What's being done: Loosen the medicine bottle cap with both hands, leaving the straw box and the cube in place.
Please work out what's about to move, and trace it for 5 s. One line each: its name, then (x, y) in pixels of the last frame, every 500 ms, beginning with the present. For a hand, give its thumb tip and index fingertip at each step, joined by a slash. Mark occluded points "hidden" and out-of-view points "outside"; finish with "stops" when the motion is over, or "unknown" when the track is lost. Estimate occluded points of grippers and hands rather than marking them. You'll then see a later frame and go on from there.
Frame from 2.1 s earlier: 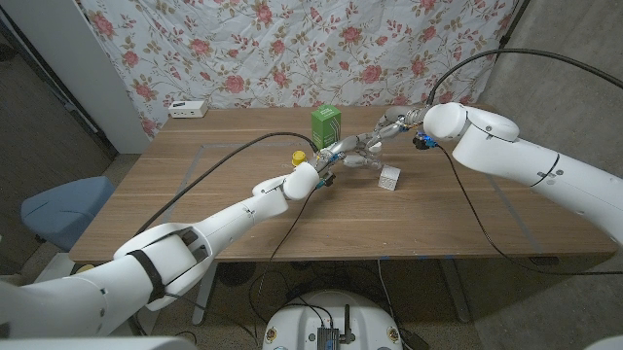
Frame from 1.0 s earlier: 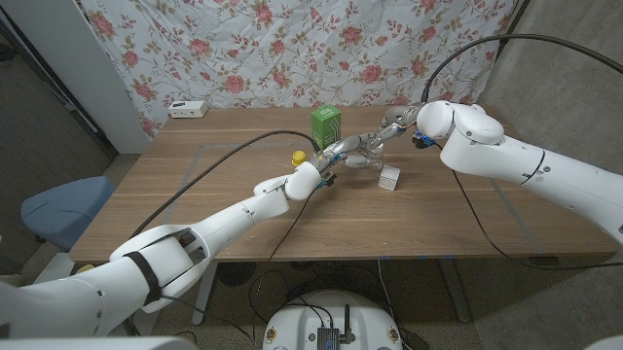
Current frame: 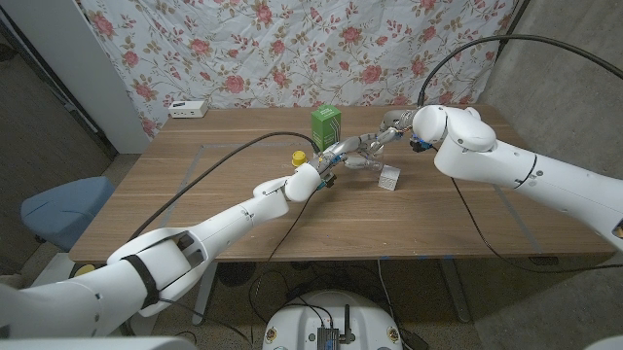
right robot hand: (372, 149)/(380, 140) (373, 149)/(378, 141) (375, 149)/(377, 141) (376, 149)/(375, 142) (378, 147)/(374, 142) (379, 146)/(372, 143) (380, 145)/(371, 142) (379, 144)/(370, 142) stops

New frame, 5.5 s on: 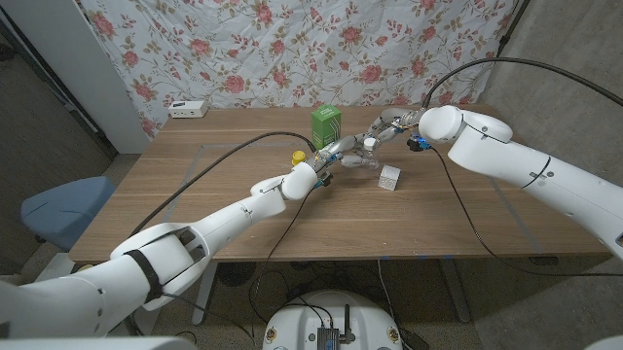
clear medicine bottle: (370, 157) (369, 157) (369, 156) (369, 156) (369, 157) (368, 157) (367, 158) (364, 158) (360, 158) (356, 158) (347, 161)
white bottle cap: (370, 143) (369, 142) (370, 141) (372, 139) (375, 137) (377, 136) (381, 135) (386, 133) (391, 131) stops
left robot hand: (371, 161)/(371, 137) (370, 162)/(370, 137) (370, 162)/(370, 137) (370, 162)/(370, 136) (369, 162)/(370, 136) (368, 162)/(370, 136) (366, 163)/(370, 136) (362, 164)/(366, 136) (358, 164)/(362, 136) (353, 164)/(358, 136) (345, 168)/(349, 138)
right robot hand: (376, 140)/(366, 138) (375, 139)/(365, 138) (376, 138)/(366, 137) (377, 137)/(368, 135) (379, 136)/(371, 133) (382, 135)/(374, 131) (386, 133)/(378, 130) (390, 131)/(384, 128) (395, 130)/(390, 126) (400, 128)/(396, 124) (400, 130)/(396, 126)

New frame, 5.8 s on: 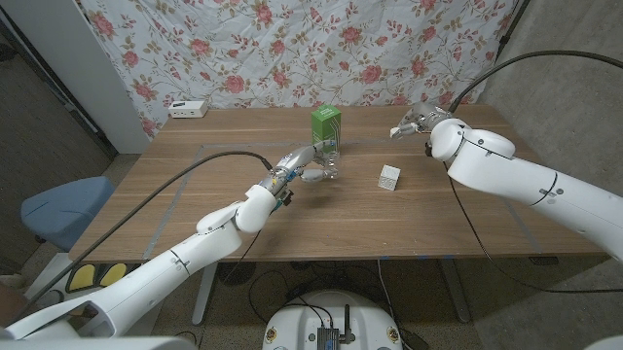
clear medicine bottle: (332, 165) (327, 169) (322, 173) (320, 178) (320, 182) (321, 184) stops
white bottle cap: (395, 133) (396, 135) (396, 138) (396, 142) (396, 146) (396, 150) (395, 154) (395, 157) stops
left robot hand: (331, 174)/(334, 142) (326, 177)/(328, 145) (322, 181)/(323, 149) (321, 184)/(321, 153) (321, 188)/(322, 157) (322, 190)/(323, 159) (323, 192)/(323, 161) stops
right robot hand: (399, 133)/(396, 128) (400, 136)/(397, 131) (400, 139)/(398, 133) (400, 143)/(398, 137) (400, 147)/(398, 141) (400, 151)/(398, 145) (399, 155)/(397, 149) (399, 157)/(397, 152) stops

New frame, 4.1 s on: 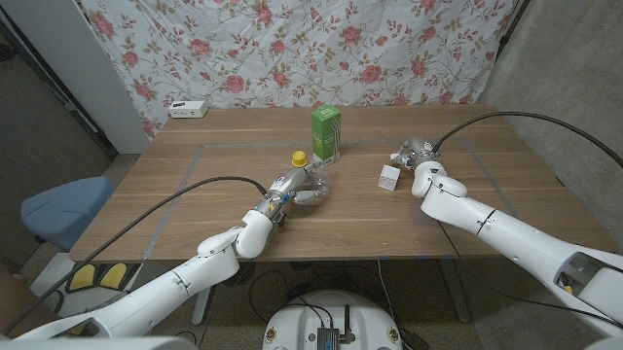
left robot hand: (323, 193)/(323, 163) (323, 195)/(324, 164) (322, 196)/(324, 164) (322, 196)/(324, 164) (321, 196)/(324, 164) (321, 196)/(323, 164) (320, 196)/(321, 164) (318, 195)/(319, 162) (316, 191)/(316, 158) (315, 183)/(310, 153) (311, 172)/(305, 147)
right robot hand: (398, 159)/(397, 154) (397, 161)/(397, 155) (396, 162)/(396, 156) (393, 162)/(396, 155) (389, 160)/(396, 151) (386, 159)/(396, 149) (385, 157)/(395, 147) (384, 155)/(394, 146) (383, 153)/(395, 142) (383, 148)/(395, 136) (383, 141)/(395, 129)

